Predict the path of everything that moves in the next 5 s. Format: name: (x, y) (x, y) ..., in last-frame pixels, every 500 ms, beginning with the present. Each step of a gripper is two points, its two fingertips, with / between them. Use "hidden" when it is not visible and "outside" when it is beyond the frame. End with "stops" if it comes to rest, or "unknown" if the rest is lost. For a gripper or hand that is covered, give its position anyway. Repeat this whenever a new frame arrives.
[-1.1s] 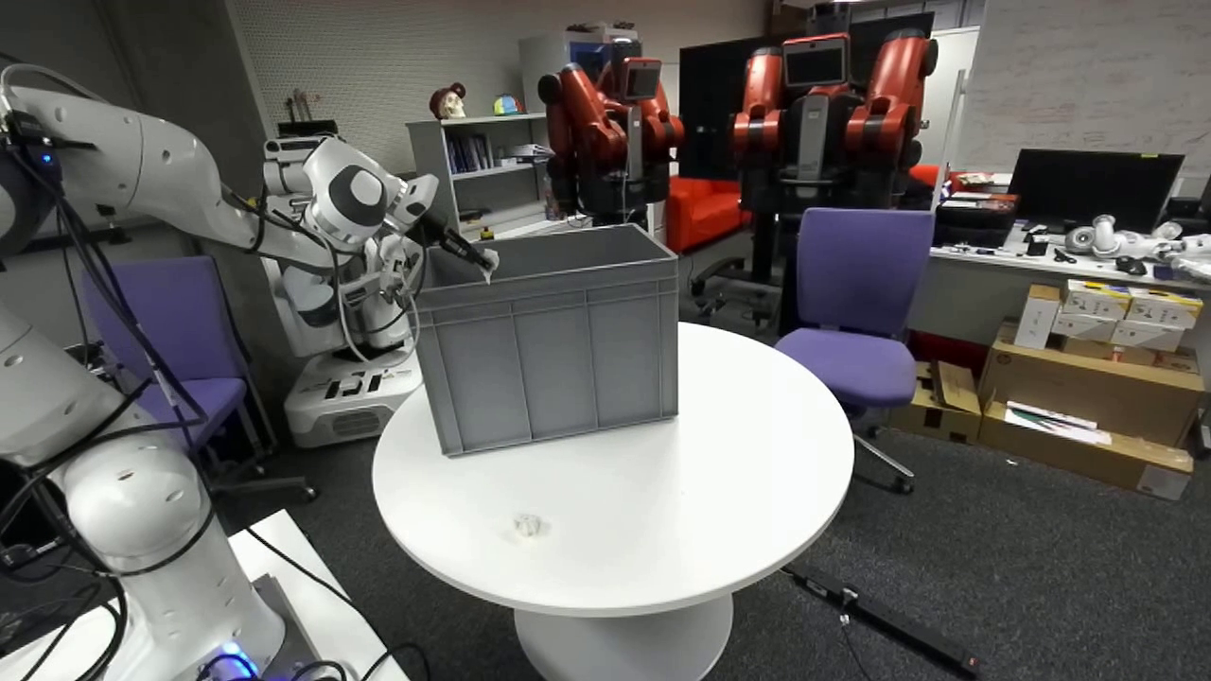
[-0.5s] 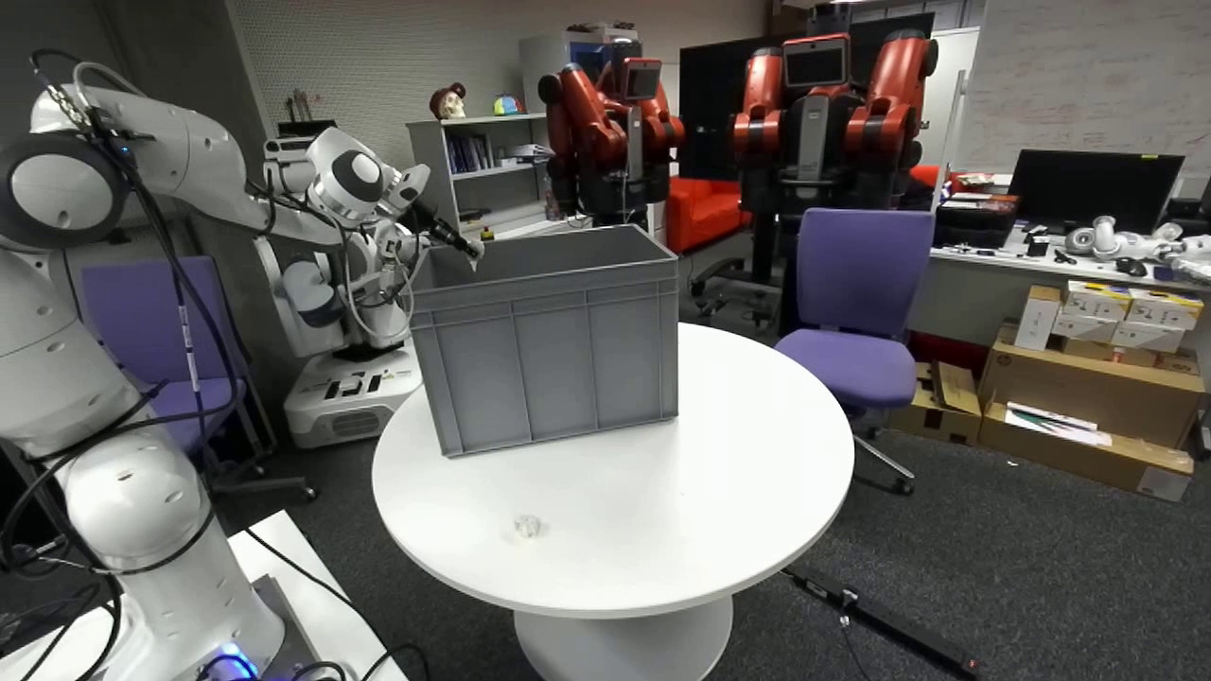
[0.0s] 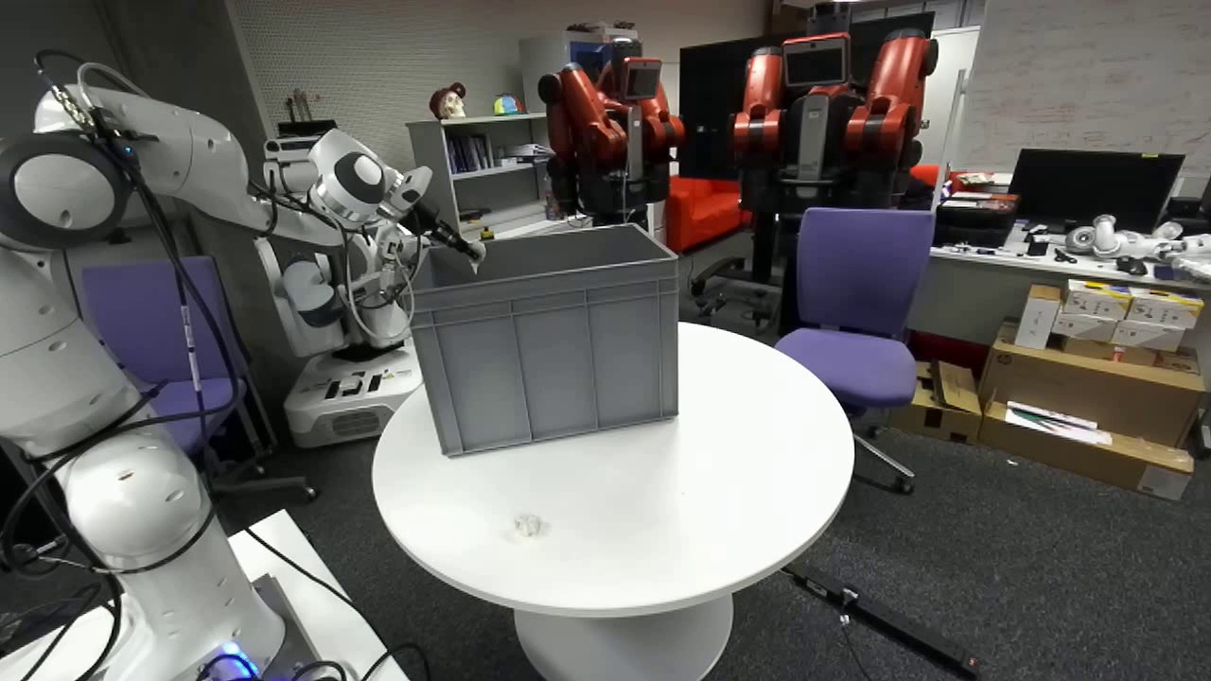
gripper: (480, 257)/(479, 257) (478, 260)/(474, 258) (478, 261)/(467, 254) (493, 272)/(483, 263) (521, 333)/(514, 317) (536, 402)/(524, 383) (538, 458)/(519, 437) (542, 486)/(516, 465) (546, 509)/(519, 488) (545, 526)/(518, 505) (539, 532)/(521, 519)

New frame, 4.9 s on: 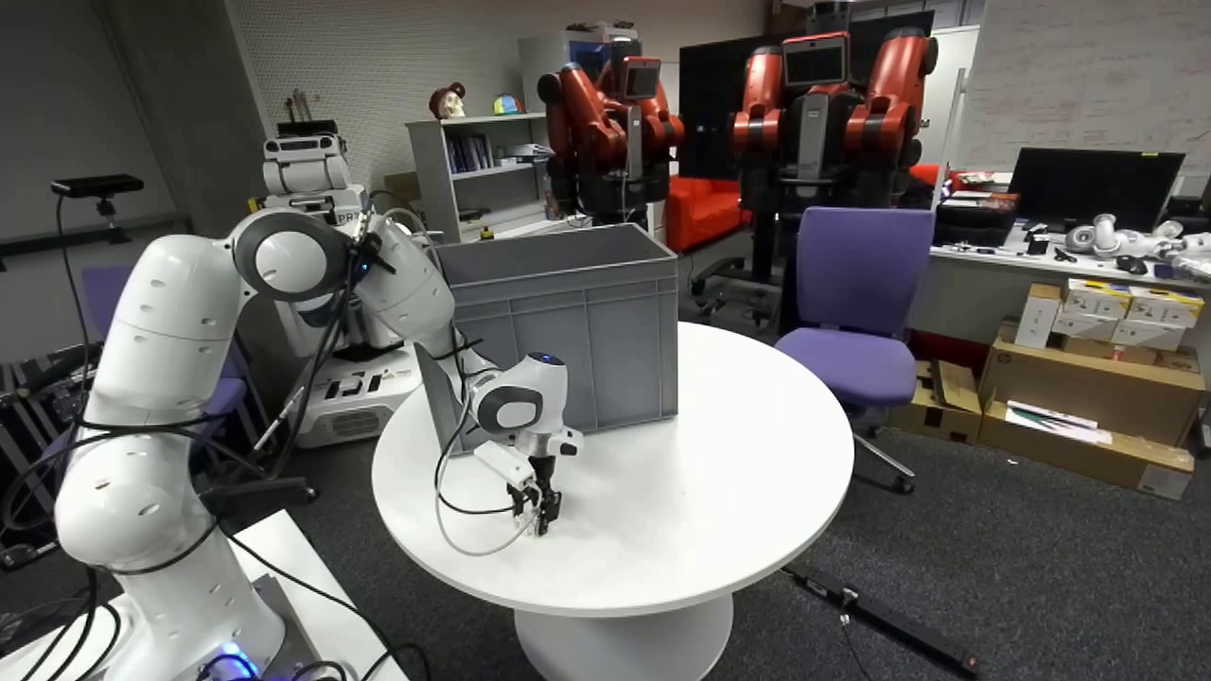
crumpled white paper: (528, 524) (531, 517) (533, 457) (536, 371) (520, 314) (488, 282) (469, 263) hidden hidden hidden hidden
gripper: (541, 534)/(518, 517) (535, 526)/(528, 521) (551, 478)/(548, 476) (557, 377)/(555, 376) (537, 300)/(536, 298) (499, 264)/(498, 263) (476, 260)/(475, 259) (485, 261)/(477, 257) (495, 257)/(483, 249) (523, 269)/(515, 259) (565, 344)/(555, 328)

